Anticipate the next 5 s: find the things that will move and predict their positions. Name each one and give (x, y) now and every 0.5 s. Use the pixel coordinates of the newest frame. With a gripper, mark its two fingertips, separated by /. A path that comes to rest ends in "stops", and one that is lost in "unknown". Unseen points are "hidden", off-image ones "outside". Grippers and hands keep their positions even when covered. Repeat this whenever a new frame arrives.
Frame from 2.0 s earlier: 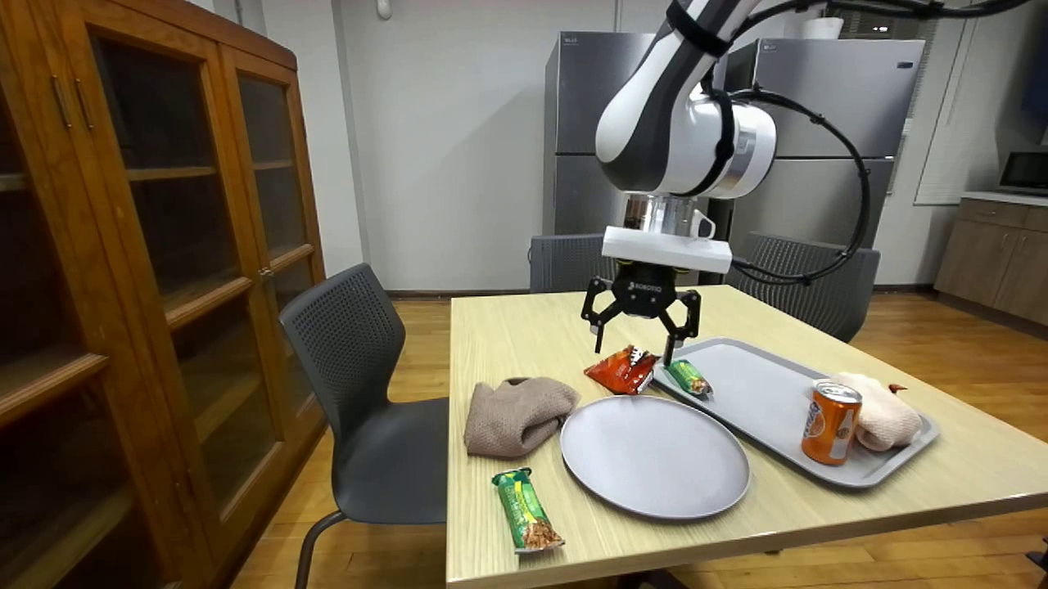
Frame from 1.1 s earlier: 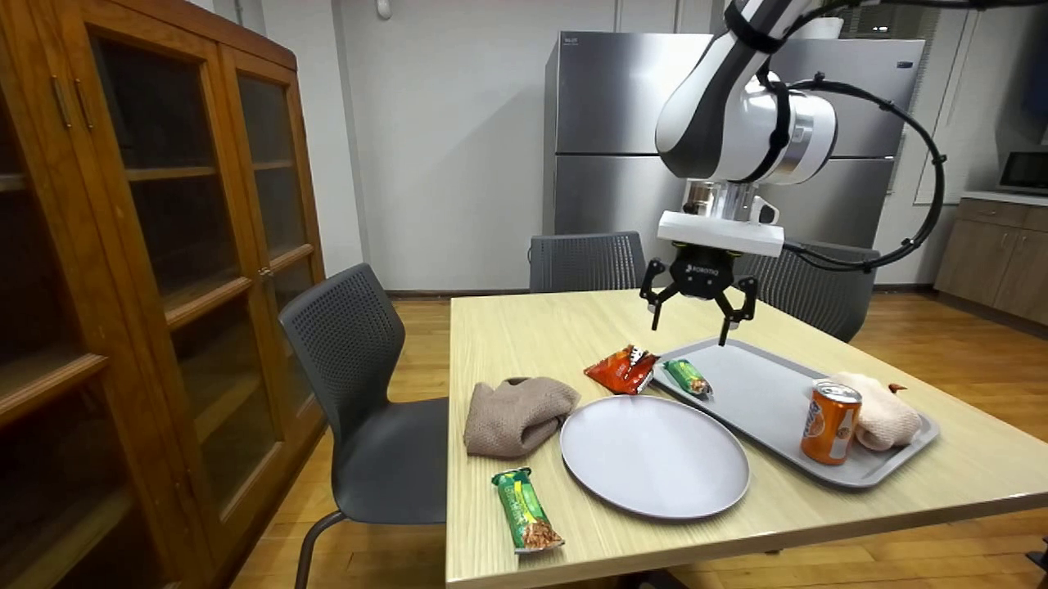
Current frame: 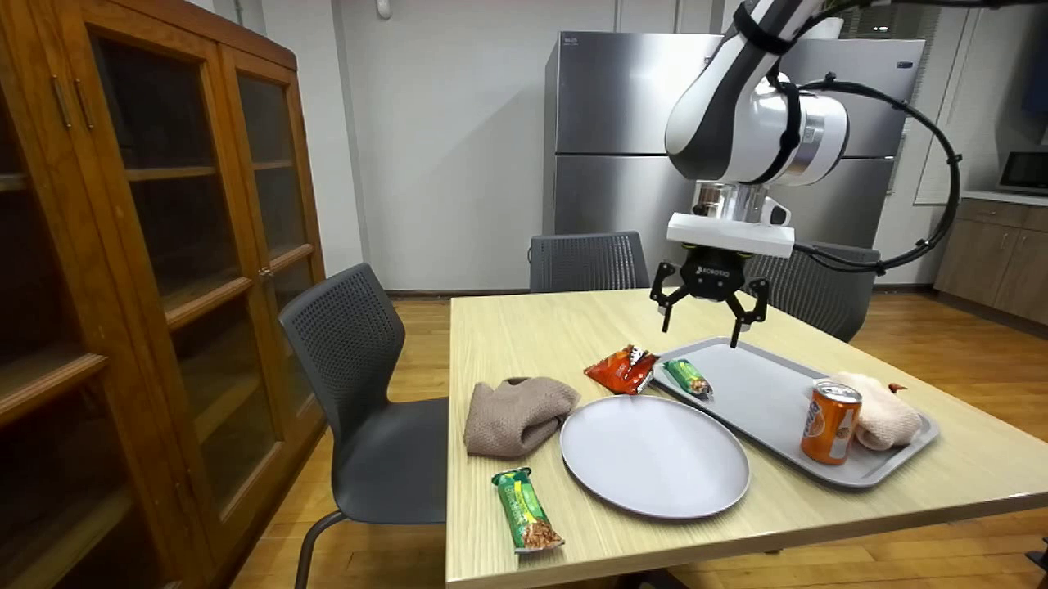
gripper: (730, 345)/(668, 333) (767, 318)/(703, 303) (818, 303)/(749, 287) (869, 317)/(794, 299) (886, 334)/(808, 315) (885, 356)/(809, 335) (879, 374)/(806, 353) (887, 391)/(813, 371) (884, 402)/(812, 383) (879, 411)/(808, 392) (878, 412)/(806, 393)

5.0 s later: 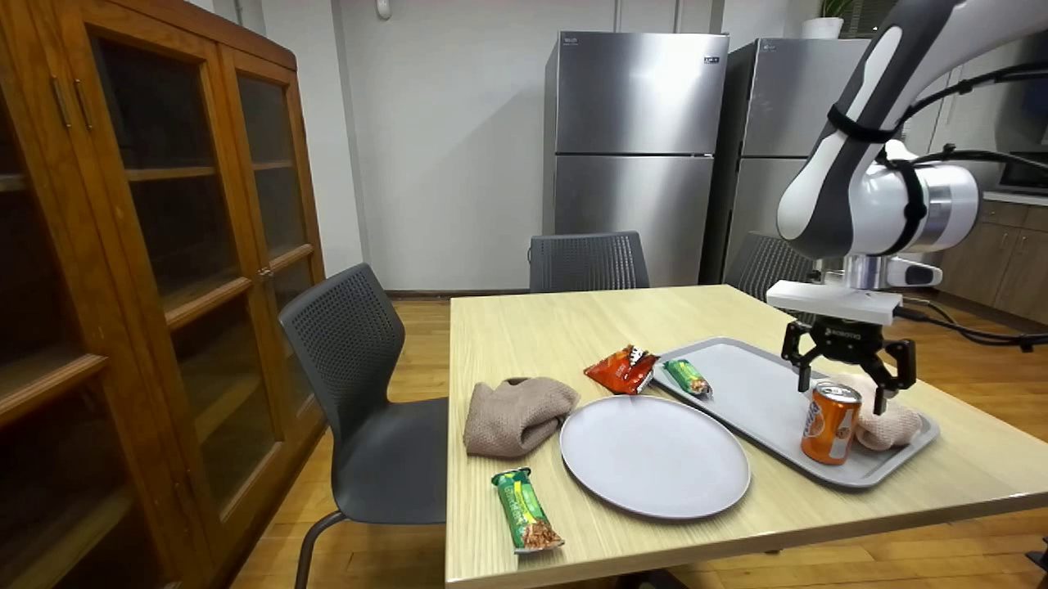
orange soda can: (830, 424) (829, 424) (825, 419) (801, 387) (759, 362) (714, 361) (683, 377) (666, 398) (659, 413) (661, 422) (661, 427)
gripper: (878, 412)/(806, 393) (862, 413)/(814, 399) (859, 411)/(813, 397) (837, 377)/(792, 363) (790, 348)/(748, 334) (743, 349)/(701, 336) (710, 364)/(668, 352) (695, 388)/(651, 377) (685, 396)/(642, 388) (688, 405)/(645, 398) (689, 408)/(646, 401)

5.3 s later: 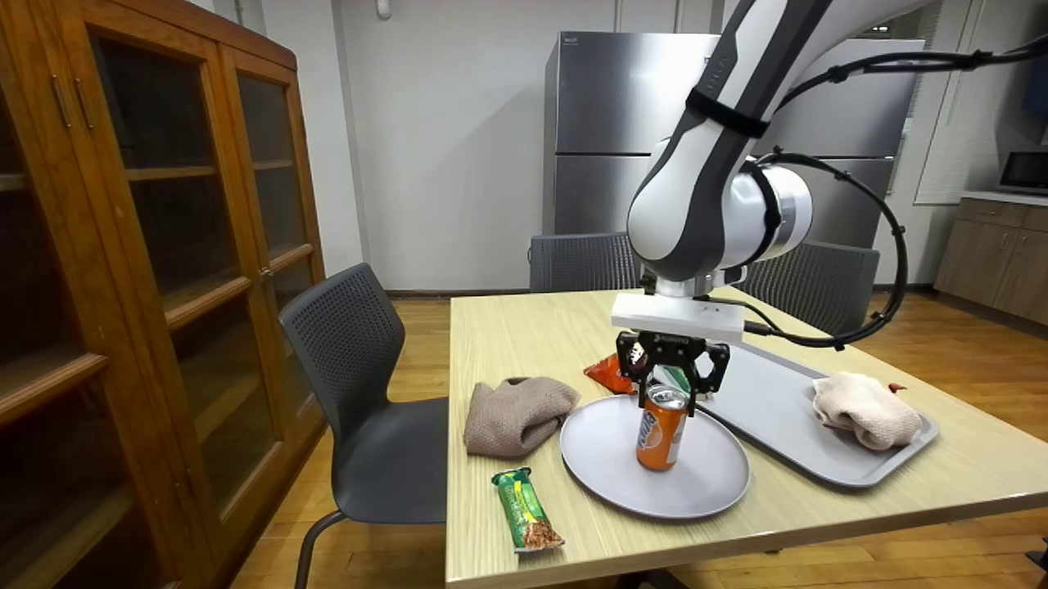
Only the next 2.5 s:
gripper: (688, 412)/(645, 406) (687, 422)/(642, 416) (698, 412)/(631, 403) (704, 381)/(635, 372) (734, 347)/(662, 342) (767, 325)/(693, 324)

